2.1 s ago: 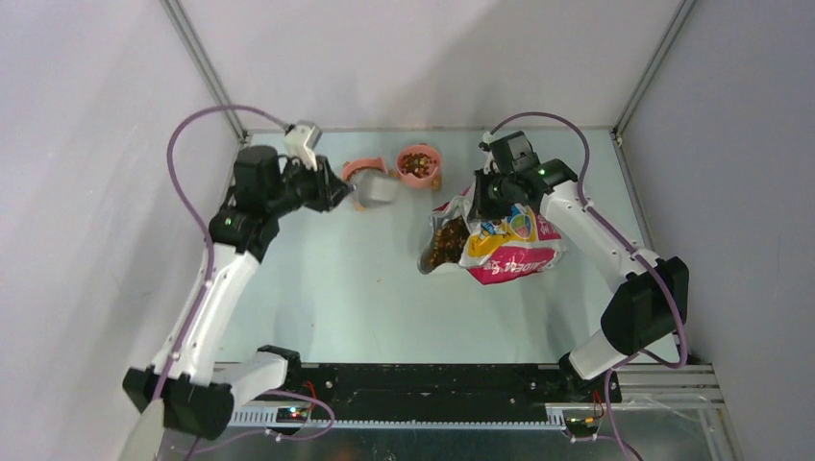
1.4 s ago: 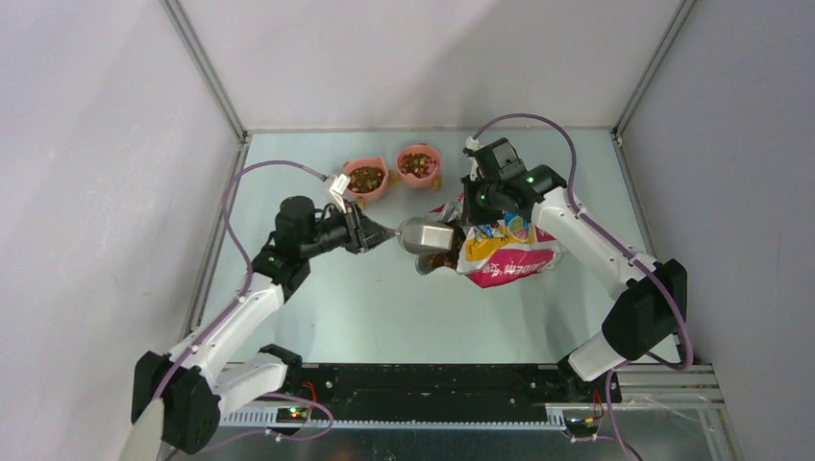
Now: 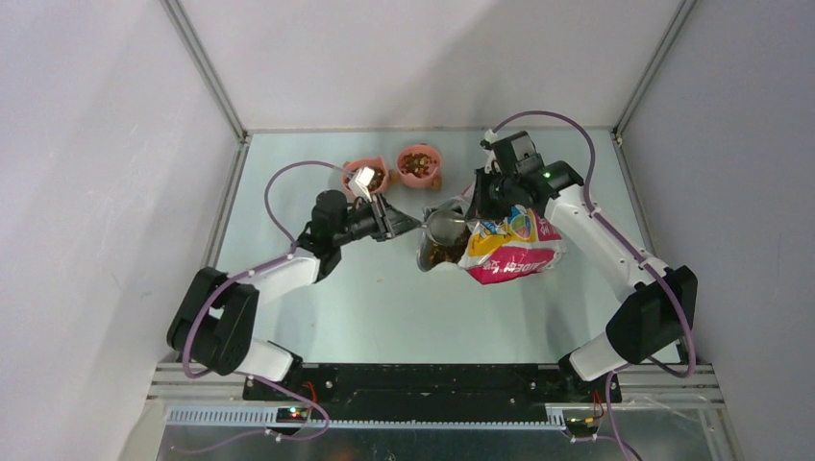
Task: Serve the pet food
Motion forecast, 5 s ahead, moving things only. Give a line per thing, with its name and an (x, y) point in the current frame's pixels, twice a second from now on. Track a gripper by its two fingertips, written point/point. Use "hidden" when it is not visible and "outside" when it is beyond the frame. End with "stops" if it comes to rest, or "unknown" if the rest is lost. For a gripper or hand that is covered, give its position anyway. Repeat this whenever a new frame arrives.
metal scoop: (437, 227) (432, 228) (426, 229) (422, 227) (418, 225) (414, 223) (402, 194) (394, 159) (383, 132) (385, 140) (389, 146)
robot's left gripper: (417, 223)/(420, 222) (412, 223)/(414, 221) (406, 223)/(407, 220) (395, 229)/(397, 227) (387, 225)/(389, 222) (383, 220)/(384, 217) (365, 192)/(366, 189) (362, 160)/(363, 156) (356, 134)/(357, 130) (362, 135)/(364, 133) (381, 146)/(385, 145)
robot's right gripper: (468, 218)/(468, 218) (470, 217)/(470, 217) (471, 217)/(471, 217) (471, 217)/(471, 217) (470, 217)/(470, 217) (471, 216)/(471, 216) (475, 215)/(475, 215) (476, 216)/(476, 216) (480, 210)/(480, 210) stops

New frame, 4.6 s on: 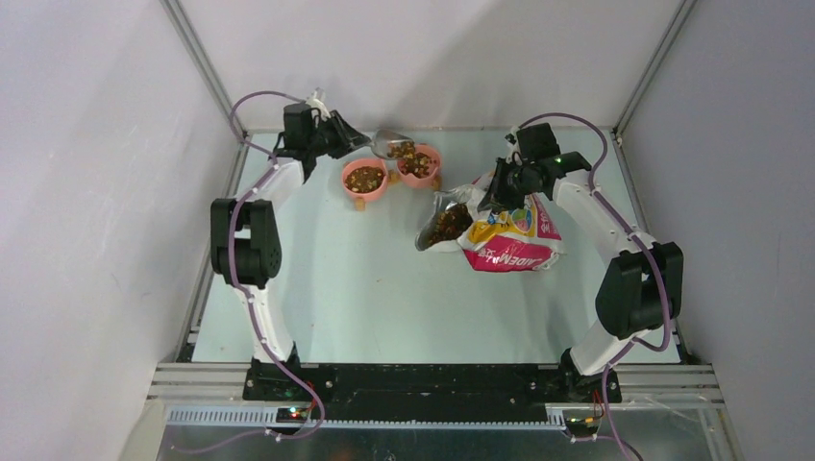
metal scoop: (387, 145) (389, 146) (390, 143) (393, 149) (384, 143) (330, 168) (295, 205) (296, 220) (298, 234) stops
robot's left gripper: (367, 142)/(370, 139) (386, 145)/(391, 145) (380, 138)/(385, 140) (385, 141)/(390, 144) (381, 149)/(386, 151) (305, 155)/(309, 153) (280, 229)/(283, 224) (275, 270)/(284, 246) (250, 281)/(264, 248) (351, 196)/(375, 191) (424, 188)/(446, 191)

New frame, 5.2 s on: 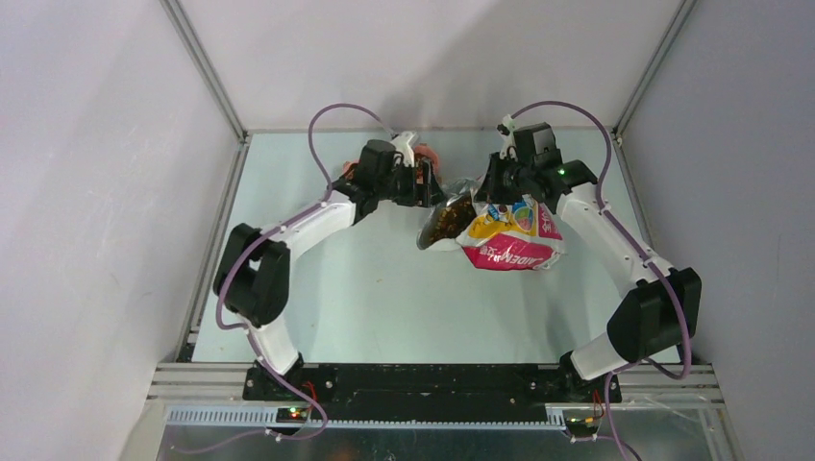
robot's left gripper: (425, 196)/(447, 198) (445, 195)/(445, 195) (441, 195)/(441, 195) (440, 197)/(440, 197) (435, 190)/(435, 190) (420, 183)/(420, 183) (392, 155)/(392, 155) (399, 198)/(411, 211) (430, 179)/(440, 205) (460, 169)/(465, 198) (469, 187)/(469, 187)
robot's right gripper: (477, 198)/(477, 198) (476, 196)/(479, 196) (458, 205)/(493, 198) (455, 241)/(483, 232) (486, 244)/(486, 244) (520, 203)/(520, 203) (518, 194)/(518, 194) (521, 181)/(521, 181) (523, 174)/(523, 174) stops

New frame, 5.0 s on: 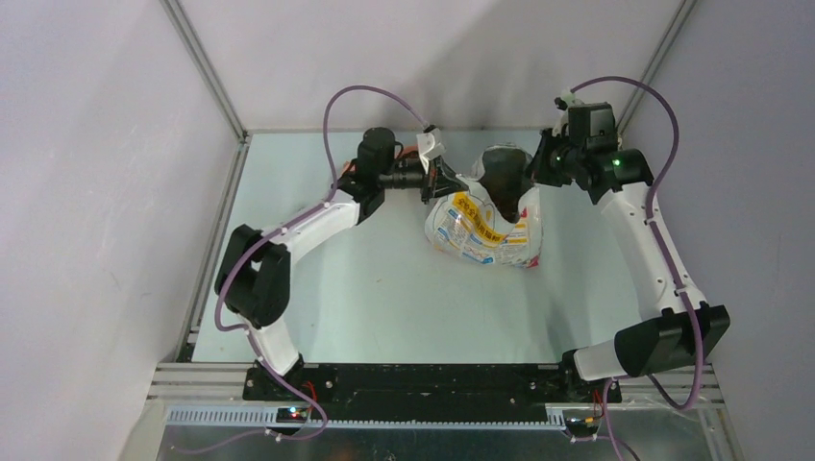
colorful pet food bag: (486, 214) (477, 217) (465, 223) (463, 215) (457, 209) (450, 205) stops
robot's left gripper: (468, 186)/(468, 186) (439, 194)/(439, 194) (423, 191)/(423, 191) (421, 174)/(421, 174) (405, 173)/(405, 173) (401, 167)/(401, 167) (401, 162)/(401, 162) (389, 170)/(389, 170) (382, 162)/(382, 162) (385, 173)/(390, 179) (389, 163)/(398, 183)
robot's right gripper: (526, 174)/(526, 174) (534, 183)/(534, 183) (522, 180)/(522, 180) (513, 160)/(548, 157) (500, 174)/(524, 163) (489, 182)/(505, 164) (472, 185)/(479, 171) (489, 182)/(489, 182) (492, 162)/(492, 162) (478, 175)/(489, 168) (481, 193)/(491, 173)

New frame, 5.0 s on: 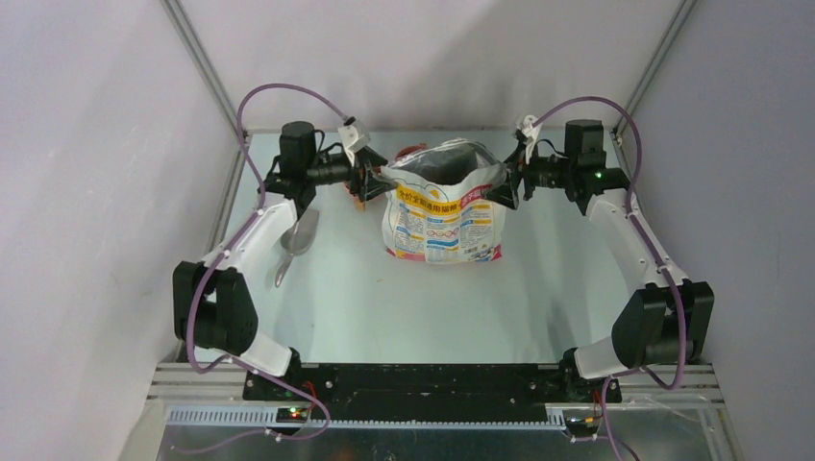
colorful pet food bag: (444, 204) (444, 204) (444, 207) (444, 213) (445, 219) (446, 223) (447, 228) (447, 231) stops
robot's left gripper: (390, 163)/(398, 184) (391, 166)/(396, 190) (409, 182)/(409, 184) (392, 185)/(392, 185) (389, 188)/(389, 188) (386, 204)/(386, 204) (386, 195)/(386, 200) (390, 183)/(391, 203) (402, 175)/(403, 199) (408, 183)/(408, 205) (408, 199)/(407, 215)
robot's right gripper: (481, 194)/(490, 174) (483, 186)/(493, 165) (480, 184)/(484, 171) (496, 180)/(496, 180) (498, 185)/(498, 185) (499, 196)/(499, 196) (496, 191)/(504, 176) (485, 193)/(492, 173) (477, 208)/(479, 193) (478, 206)/(479, 196) (475, 213)/(477, 199)

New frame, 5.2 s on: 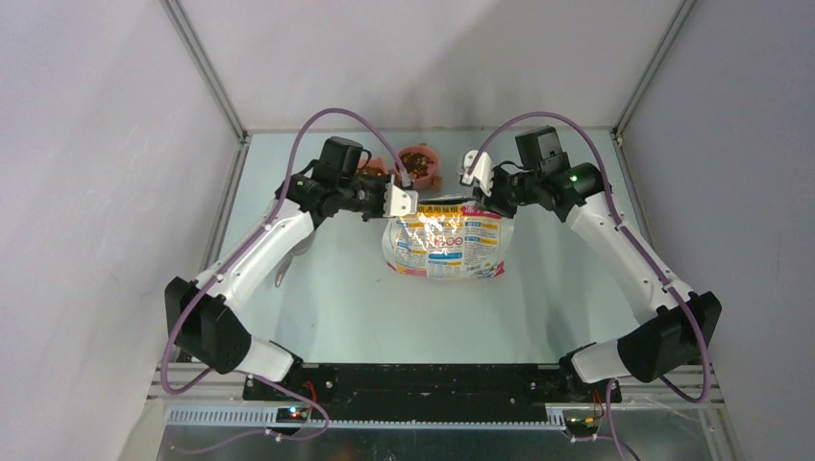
robot's left gripper: (407, 207)/(407, 207) (405, 204)/(405, 204) (397, 205)/(397, 206) (390, 192)/(390, 205) (346, 132)/(374, 169) (380, 140)/(402, 174) (396, 180)/(405, 215) (400, 188)/(403, 207) (401, 183)/(404, 203) (404, 188)/(408, 205) (406, 188)/(409, 207)
robot's right gripper: (475, 207)/(476, 204) (479, 202)/(479, 202) (478, 203)/(478, 203) (476, 209)/(483, 187) (484, 152)/(509, 133) (443, 160)/(462, 144) (419, 212)/(425, 190) (421, 210)/(424, 188) (430, 194)/(435, 169) (431, 212)/(433, 191) (430, 217)/(431, 202)

